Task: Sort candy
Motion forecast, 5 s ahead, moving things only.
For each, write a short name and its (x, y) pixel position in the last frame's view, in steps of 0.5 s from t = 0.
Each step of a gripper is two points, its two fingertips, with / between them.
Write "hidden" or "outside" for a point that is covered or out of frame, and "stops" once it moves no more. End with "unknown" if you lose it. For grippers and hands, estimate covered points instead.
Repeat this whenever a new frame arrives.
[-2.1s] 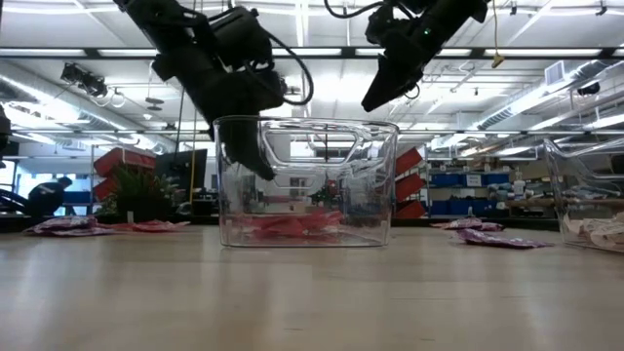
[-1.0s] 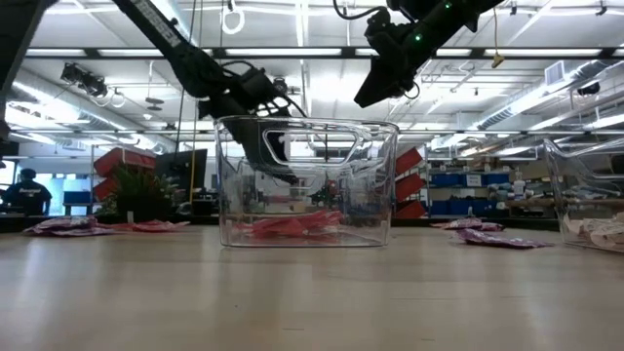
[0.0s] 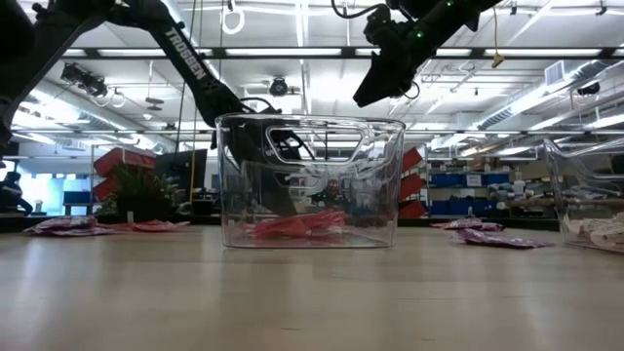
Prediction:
clear plastic bin with red candy: (310, 181) (310, 181) (310, 181) (310, 181) (312, 181) (324, 178) stops
red candy packet: hidden hidden hidden hidden hidden hidden hidden (310, 135) (307, 137) (309, 198) (310, 218)
robot's left gripper: (294, 222)/(296, 221) (302, 224)/(304, 223) (302, 224)/(305, 224) (295, 228)/(295, 228) (293, 210)/(293, 210) (296, 229)/(297, 230) (294, 226)/(294, 226) (293, 137)/(293, 136) (273, 138)/(273, 138) (274, 177)/(272, 174) (282, 161)/(280, 158)
robot's right gripper: (356, 100)/(360, 104) (356, 99)/(360, 103) (356, 100)/(360, 104) (356, 100)/(360, 104) (358, 102)/(362, 106) (359, 102)/(363, 106) (359, 103)/(363, 107) (366, 104)/(370, 108) (373, 111)/(377, 114) (377, 115)/(382, 117) (395, 127)/(402, 127)

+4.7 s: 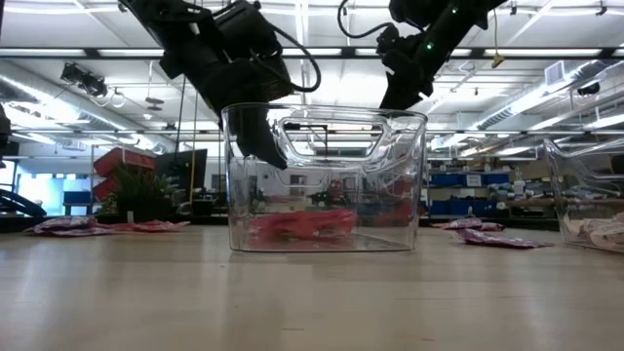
red candy packet: (449, 225) (449, 225) (449, 225) (449, 225) (449, 225) (449, 225) (449, 225) (437, 225) (417, 225) (412, 222) (381, 188)
robot's left gripper: (283, 167)/(282, 162) (286, 135)/(285, 135) (281, 111)/(281, 111) (276, 120)/(276, 120) (273, 126)/(273, 126) (272, 128)/(272, 128) (272, 129)/(272, 129) (271, 130)/(271, 130) (270, 131)/(270, 131) (268, 135)/(268, 135) (270, 123)/(270, 123)
robot's right gripper: (380, 117)/(385, 118) (406, 141)/(414, 142) (427, 191)/(442, 191) (432, 187)/(447, 183) (427, 205)/(443, 202) (427, 226)/(452, 220) (431, 226)/(449, 222) (424, 227)/(426, 227) (403, 216)/(414, 214) (410, 228)/(421, 226) (379, 179)/(379, 179)

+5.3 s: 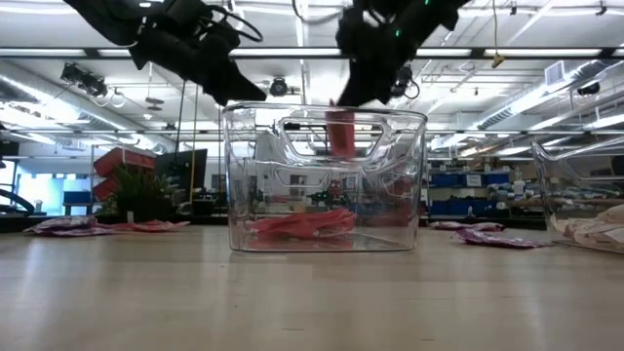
red candy packet: (340, 132) (317, 171) (319, 216) stops
red candy packet: (159, 226) (159, 226) (159, 226) (159, 226) (158, 226) (155, 226) (153, 226) (153, 226) (188, 190) (223, 153) (243, 182)
robot's left gripper: (266, 98)/(266, 98) (257, 108)/(257, 108) (220, 149)/(220, 148) (191, 177)/(193, 175) (176, 218)/(183, 222) (175, 230)/(176, 232) (170, 209)/(170, 209) (153, 222)/(154, 228) (156, 226)/(156, 226) (223, 147)/(223, 147) (280, 106)/(280, 106)
robot's right gripper: (337, 115)/(337, 115) (314, 145)/(314, 145) (323, 129)/(323, 137) (331, 129)/(330, 136) (332, 130)/(331, 137) (334, 131)/(333, 138) (339, 136)/(337, 141) (339, 136)/(337, 141) (340, 137)/(338, 141) (364, 94)/(363, 99) (375, 93)/(375, 99)

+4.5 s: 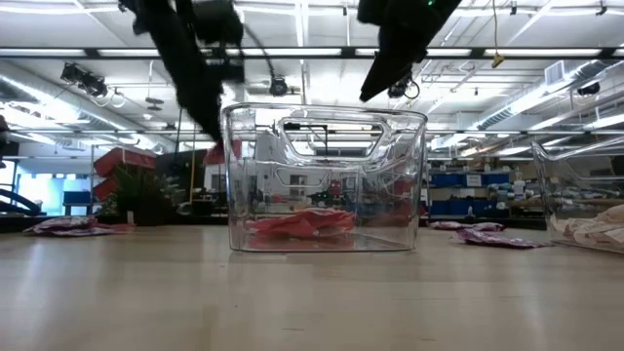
red candy packet: (223, 153) (243, 182) (263, 210) (275, 227) stops
red candy packet: (113, 227) (113, 227) (113, 227) (113, 227) (113, 227) (113, 227) (113, 227) (105, 227) (143, 209) (180, 190) (230, 224)
robot's left gripper: (223, 147)/(223, 147) (280, 106)/(280, 106) (276, 132)/(272, 128) (227, 151)/(228, 151) (210, 138)/(211, 138) (163, 185)/(166, 186) (117, 211)/(125, 219) (104, 223)/(107, 230) (120, 213)/(120, 213) (178, 156)/(178, 156) (251, 72)/(251, 72)
robot's right gripper: (364, 94)/(363, 99) (375, 93)/(375, 99) (375, 99)/(375, 104) (375, 98)/(373, 103) (372, 98)/(370, 101) (356, 113)/(356, 117) (355, 114)/(355, 119) (353, 112)/(353, 117) (355, 114)/(354, 119) (355, 115)/(355, 119) (359, 111)/(360, 115)

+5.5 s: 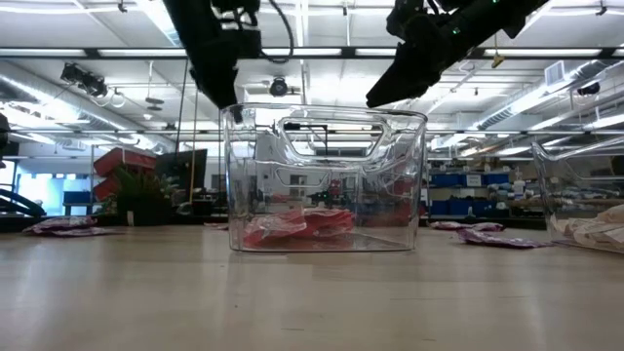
red candy packet: (231, 226) (231, 226) (232, 226) (238, 217) (256, 178) (275, 131) (308, 151) (340, 228) (342, 231) stops
robot's left gripper: (235, 124)/(236, 123) (231, 173)/(232, 170) (237, 219)/(237, 219) (241, 227)/(242, 229) (255, 181)/(255, 181) (276, 92)/(276, 92) (281, 100)/(278, 98) (216, 102)/(210, 97) (130, 148)/(130, 148) (92, 199)/(93, 200) (59, 220)/(61, 225)

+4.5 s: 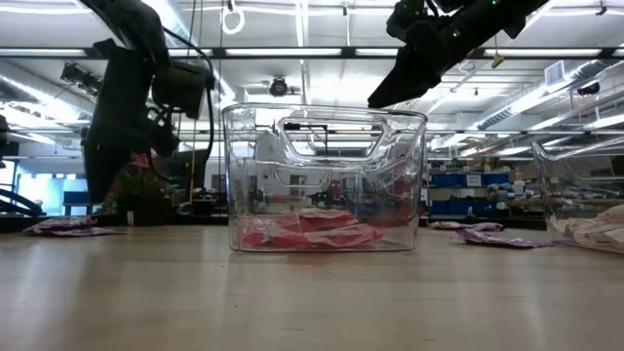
purple candy packet: (60, 224) (60, 225) (60, 225) (64, 225) (68, 224) (72, 223) (126, 206) (131, 126) hidden hidden hidden
purple candy packet: (85, 232) (79, 232) (74, 232) (82, 231) (90, 231) (97, 230) (128, 231) (135, 231) stops
robot's left gripper: (92, 199)/(93, 200) (59, 220)/(61, 225) (75, 221)/(75, 221) (134, 192)/(134, 193) (104, 214)/(108, 217) (106, 225)/(110, 228) (154, 206)/(154, 206) (166, 119)/(166, 119) outside outside outside

